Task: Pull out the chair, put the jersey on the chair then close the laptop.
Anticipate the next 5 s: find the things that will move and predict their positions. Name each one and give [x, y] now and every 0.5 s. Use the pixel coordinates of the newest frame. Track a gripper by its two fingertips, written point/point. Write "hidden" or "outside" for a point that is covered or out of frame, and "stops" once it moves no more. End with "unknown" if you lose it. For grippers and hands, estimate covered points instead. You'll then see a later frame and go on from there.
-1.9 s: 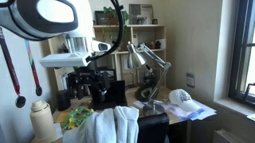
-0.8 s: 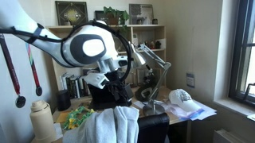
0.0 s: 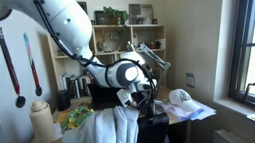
black office chair: [137, 130] [138, 130] [142, 130] [153, 131] [173, 132] [190, 136] [198, 137] stops
light grey jersey: [108, 127] [108, 127] [111, 128] [125, 130] [152, 133] [175, 137] [183, 137] [185, 137] stops
gripper: [151, 122]/[143, 113] [155, 132]/[147, 122] [159, 135]/[151, 125] [168, 138]/[161, 126] [190, 141]/[180, 129] outside/[207, 139] [246, 141]/[224, 127] [214, 103]/[197, 97] [192, 112]/[176, 105] outside/[163, 132] outside

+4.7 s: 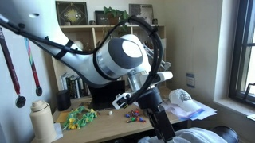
light grey jersey: [185, 137] [186, 137] [187, 137] [184, 135] [173, 128] [161, 123] [143, 120] [127, 124] [134, 130] [139, 140] [139, 141]
gripper: outside/[162, 137] outside outside outside [162, 127]/[160, 125] [142, 100]/[141, 99] [127, 95]/[126, 93] [122, 103]/[121, 102] [140, 112]/[136, 109] [139, 109]/[131, 103] [130, 102]/[122, 97]

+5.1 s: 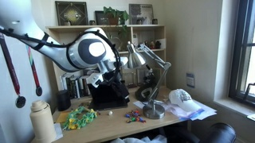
gripper: [128, 101]/[120, 95] [111, 88]/[102, 84] [95, 80]/[85, 78] [94, 76]/[83, 74] [94, 77]/[84, 75] [97, 79]/[87, 79] [100, 81]/[91, 81] [102, 78]/[93, 79] [103, 83]/[94, 83] [105, 87]/[96, 88] [105, 94]/[96, 94]

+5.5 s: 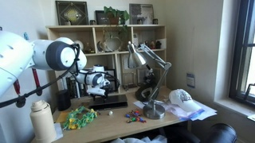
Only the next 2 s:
gripper: [104, 101]/[95, 100] [103, 103]/[94, 101] [101, 96]/[92, 95] [96, 89]/[86, 88] [94, 81]/[81, 81]

